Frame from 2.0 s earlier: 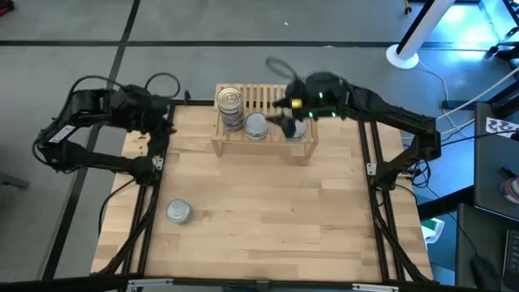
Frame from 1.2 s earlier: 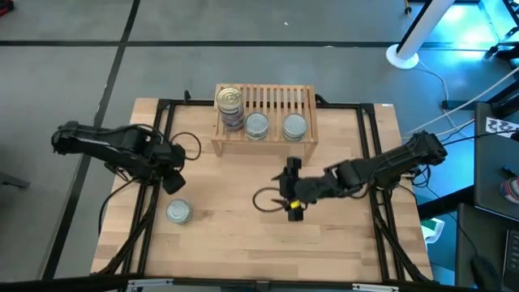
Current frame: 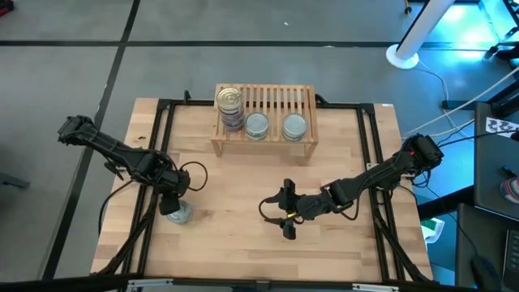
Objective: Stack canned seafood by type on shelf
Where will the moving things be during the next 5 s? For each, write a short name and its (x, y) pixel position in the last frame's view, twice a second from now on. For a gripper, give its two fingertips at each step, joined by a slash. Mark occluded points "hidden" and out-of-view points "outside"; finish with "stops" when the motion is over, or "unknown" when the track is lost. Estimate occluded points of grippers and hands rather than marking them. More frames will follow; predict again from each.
small silver can: (178, 211) (179, 211) (179, 212) (180, 213) (185, 214) (197, 214) (211, 214) (221, 211) (224, 207) stops
flat silver can: (181, 213) (181, 214) (181, 214) (181, 215) (187, 216) (199, 216) (213, 215) (221, 215) stops
robot's left gripper: (174, 196)/(175, 201) (177, 196)/(177, 201) (179, 197)/(180, 203) (181, 200)/(181, 204) (183, 202)/(183, 202) (196, 204)/(196, 204) (207, 207)/(207, 207) (217, 200)/(217, 200) (221, 197)/(221, 197) stops
robot's right gripper: (265, 220)/(266, 203) (265, 220)/(266, 203) (265, 220)/(266, 203) (265, 220)/(266, 203) (265, 220)/(266, 203) (262, 220)/(264, 202) (254, 220)/(257, 205) (246, 216)/(253, 208) (239, 208)/(246, 205) (235, 209)/(242, 205) (228, 214)/(236, 210)

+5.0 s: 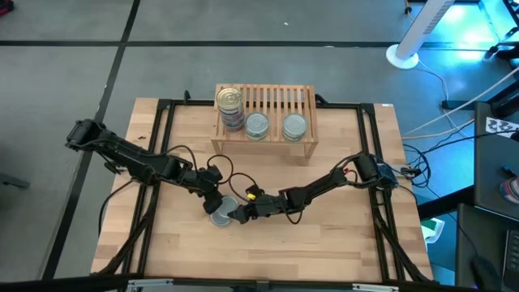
small silver can: (226, 206) (225, 207) (224, 213) (222, 215) (230, 192) (248, 139) (257, 123) stops
robot's left gripper: (222, 197)/(222, 197) (222, 197)/(222, 197) (220, 200)/(220, 205) (218, 191)/(218, 195) (213, 181)/(212, 183) (225, 162)/(225, 163) (233, 168)/(233, 168) stops
robot's right gripper: (228, 214)/(236, 210) (228, 211)/(234, 208) (228, 215)/(232, 213) (226, 221)/(229, 219) (232, 200)/(234, 197) (250, 141)/(253, 140) (258, 125)/(263, 125) stops

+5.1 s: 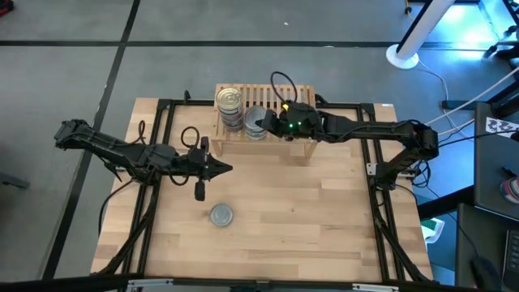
robot's left gripper: (233, 168)/(233, 168) (233, 168)/(233, 168) (233, 168)/(233, 168) (233, 168)/(233, 168) (233, 168)/(233, 168) (233, 168)/(233, 168) (233, 168)/(233, 168) (233, 168)/(233, 168) (232, 169)/(232, 169) (224, 199)/(223, 200) (209, 228)/(208, 228)
robot's right gripper: (256, 122)/(261, 126) (254, 124)/(261, 129) (254, 125)/(260, 131) (255, 121)/(261, 128) (255, 120)/(262, 127) (260, 121)/(267, 127) (263, 120)/(270, 125) (264, 124)/(272, 129) (276, 126)/(283, 129) (274, 174)/(281, 169) (262, 206)/(270, 200)

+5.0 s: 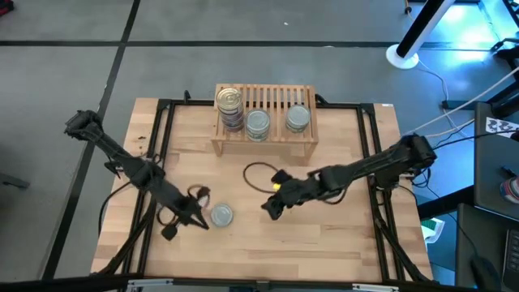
flat silver can: (221, 215) (221, 215) (221, 215) (221, 215) (223, 212) (226, 209) (228, 209) (230, 209) (234, 207) stops
robot's left gripper: (209, 228)/(208, 228) (211, 228)/(209, 231) (216, 217)/(211, 223) (211, 219)/(208, 223) (215, 216)/(212, 220) (218, 213)/(216, 214) (218, 215)/(218, 216) (224, 217)/(224, 217) (229, 213)/(229, 213) stops
robot's right gripper: (262, 206)/(270, 200) (245, 219)/(253, 214) (243, 220)/(251, 216) (242, 219)/(250, 215) (242, 216)/(250, 213) (241, 214)/(250, 212) (241, 210)/(249, 208) (239, 209)/(248, 208) (242, 223)/(251, 222) (248, 239)/(257, 239) (260, 246)/(270, 244)

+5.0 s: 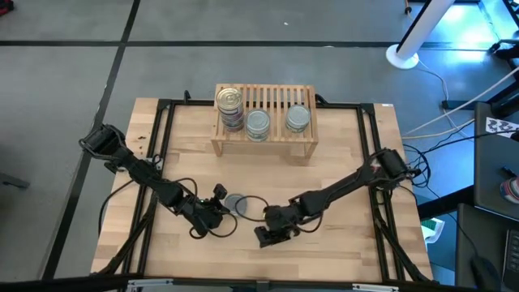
robot's right gripper: (260, 246)/(270, 244) (266, 230)/(277, 227) (264, 212)/(269, 216) (250, 212)/(255, 219) (241, 211)/(245, 219) (245, 209)/(250, 218) (244, 202)/(249, 211) (243, 203)/(248, 211) (238, 202)/(242, 210) (238, 200)/(243, 208) (239, 198)/(243, 206)

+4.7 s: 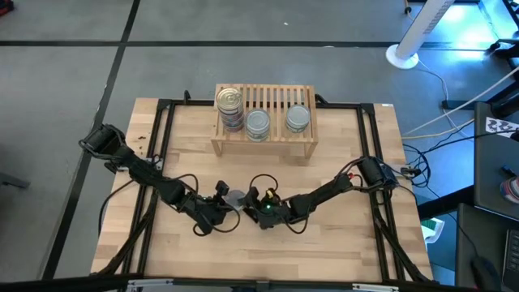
robot's left gripper: (234, 209)/(234, 209) (234, 209)/(234, 209) (233, 208)/(233, 208) (217, 193)/(217, 193) (221, 191)/(222, 195) (220, 191)/(222, 196) (222, 191)/(224, 196) (222, 193)/(224, 198) (223, 196)/(223, 196) (223, 195)/(223, 195) (223, 191)/(223, 191)

